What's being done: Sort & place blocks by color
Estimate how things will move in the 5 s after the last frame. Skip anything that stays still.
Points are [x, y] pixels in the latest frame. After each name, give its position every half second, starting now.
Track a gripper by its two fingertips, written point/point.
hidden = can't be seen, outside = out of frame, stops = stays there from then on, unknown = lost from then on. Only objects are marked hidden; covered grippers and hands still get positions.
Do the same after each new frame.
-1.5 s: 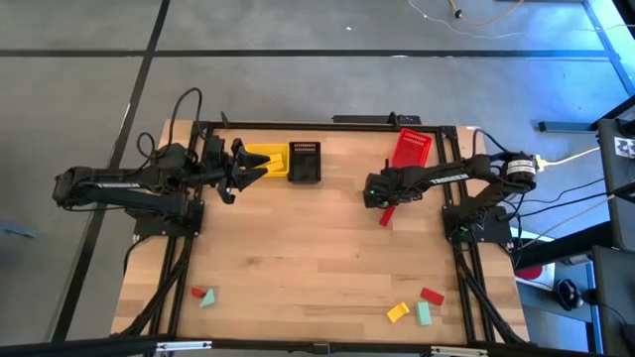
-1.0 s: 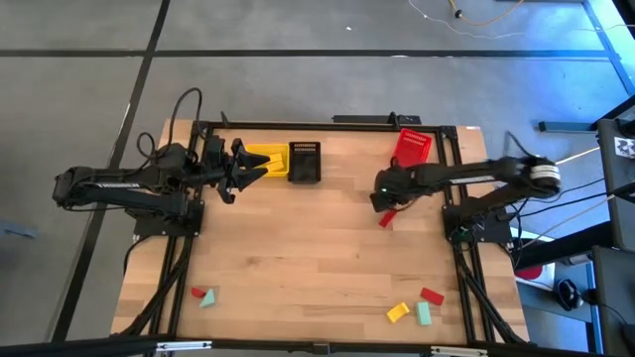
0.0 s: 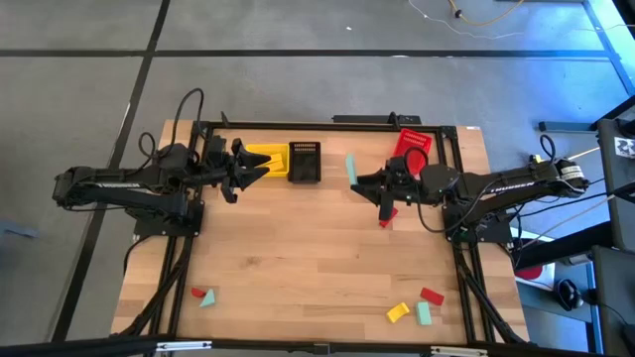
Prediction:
long thin teal block: [351, 170] hidden hidden hidden [411, 153] hidden [411, 153] stops
robot's left gripper: [271, 158]/[269, 168] [270, 158]/[269, 167] [270, 155]/[269, 164] [270, 157]/[269, 166] [270, 156]/[269, 166] [270, 156]/[269, 166] [273, 164]/[272, 174] [273, 173]/[273, 173] stops
robot's right gripper: [351, 186]/[352, 181] [381, 161]/[387, 157] [416, 154]/[423, 154] [412, 157]/[419, 158] [405, 154]/[417, 156] [392, 149]/[406, 147] [382, 183]/[380, 169] [377, 191]/[372, 173] [373, 183]/[371, 167] [372, 180]/[371, 167] [377, 201]/[372, 196]

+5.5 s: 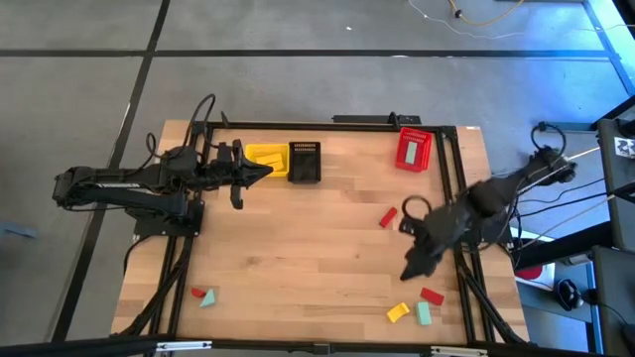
teal rectangular block: [423, 313] [423, 313] hidden hidden hidden [418, 294] [369, 231] [340, 191] [334, 183] [343, 166] [365, 126]
robot's right gripper: [403, 281]/[408, 274] [425, 318]/[441, 315] [421, 318]/[437, 315] [417, 314]/[433, 312] [418, 314]/[429, 311] [410, 294]/[416, 290] [354, 234]/[356, 227] [325, 189]/[324, 181] [329, 186]/[328, 178] [329, 187]/[328, 178] [359, 130]/[365, 123]

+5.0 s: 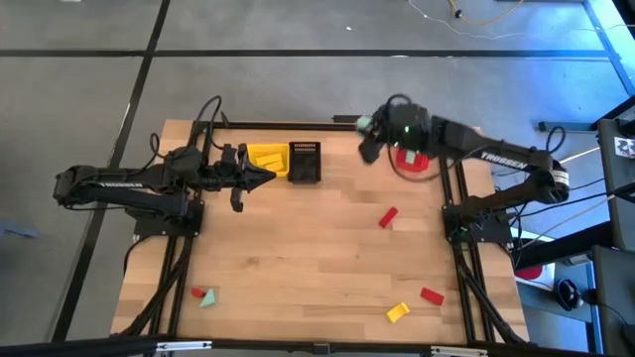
teal rectangular block: [365, 126] hidden [415, 152] hidden hidden hidden [413, 153] stops
robot's right gripper: [359, 130]/[365, 123] [405, 149]/[413, 147] [411, 150]/[418, 151] [402, 150]/[415, 152] [389, 145]/[401, 143] [361, 175]/[362, 161] [361, 183]/[361, 167] [361, 177]/[361, 176] stops

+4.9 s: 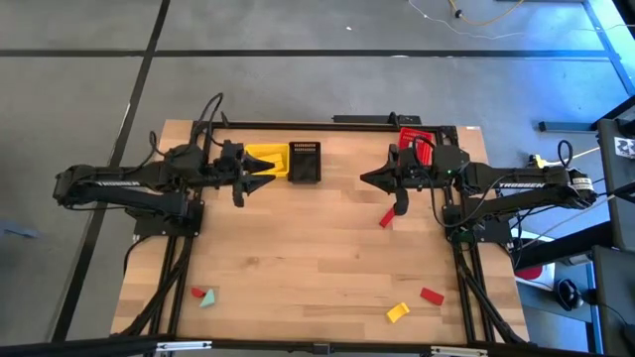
teal triangular block: [208, 298] [208, 298] [208, 298] hidden hidden hidden hidden hidden hidden [275, 210] [309, 156]
robot's left gripper: [275, 166]/[276, 176] [234, 224]/[241, 232] [213, 291]/[224, 297] [202, 294]/[211, 304] [204, 295]/[214, 304] [203, 292]/[212, 300] [204, 297]/[214, 304] [203, 298]/[209, 303] [215, 289]/[220, 295] [284, 208]/[287, 214] [315, 162]/[316, 168]

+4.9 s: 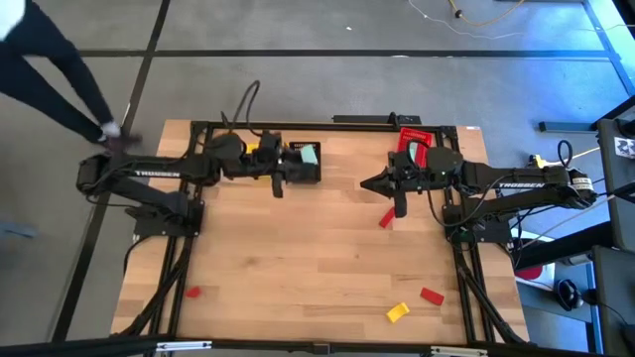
teal triangular block: [309, 155] [311, 164] [311, 165] [311, 167] [311, 169] [318, 174] [332, 183] [332, 182] [331, 183] [328, 178] [340, 167]
robot's left gripper: [314, 159]/[314, 165] [316, 167]/[316, 173] [316, 167]/[316, 173] [316, 169]/[316, 175] [316, 173]/[316, 179] [324, 179]/[325, 185] [335, 187]/[336, 193] [335, 184]/[336, 190] [335, 184]/[336, 190] [335, 184]/[336, 190] [327, 160]/[329, 165]
robot's right gripper: [361, 185]/[361, 185] [361, 185]/[361, 185] [361, 184]/[361, 184] [361, 183]/[361, 183] [361, 177]/[361, 176] [340, 177]/[339, 169] [332, 184]/[333, 175] [332, 187]/[333, 179] [332, 183]/[333, 180] [333, 178]/[333, 178] [360, 154]/[360, 152]

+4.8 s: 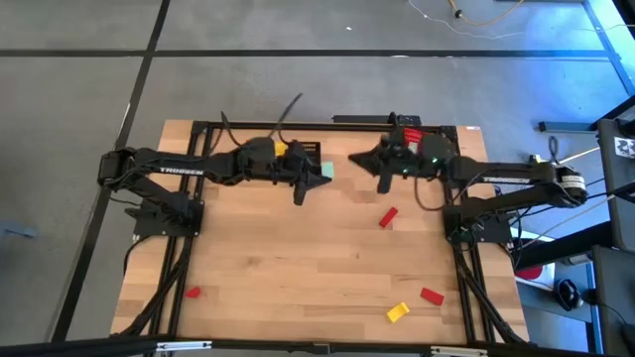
teal triangular block: [326, 171] [360, 161] [394, 151] [401, 152] [402, 156] [403, 160] hidden hidden hidden hidden hidden
robot's left gripper: [331, 174]/[332, 180] [348, 153]/[350, 159] [398, 153]/[401, 158] [407, 147]/[413, 153] [407, 138]/[413, 147] [350, 147]/[352, 151] [318, 178]/[318, 178] [272, 171]/[272, 171] stops
robot's right gripper: [348, 159]/[348, 158] [381, 134]/[381, 129] [394, 124]/[394, 117] [385, 127]/[385, 121] [387, 125]/[387, 119] [391, 124]/[390, 117] [387, 130]/[387, 122] [376, 160]/[374, 151] [374, 166]/[373, 162] stops

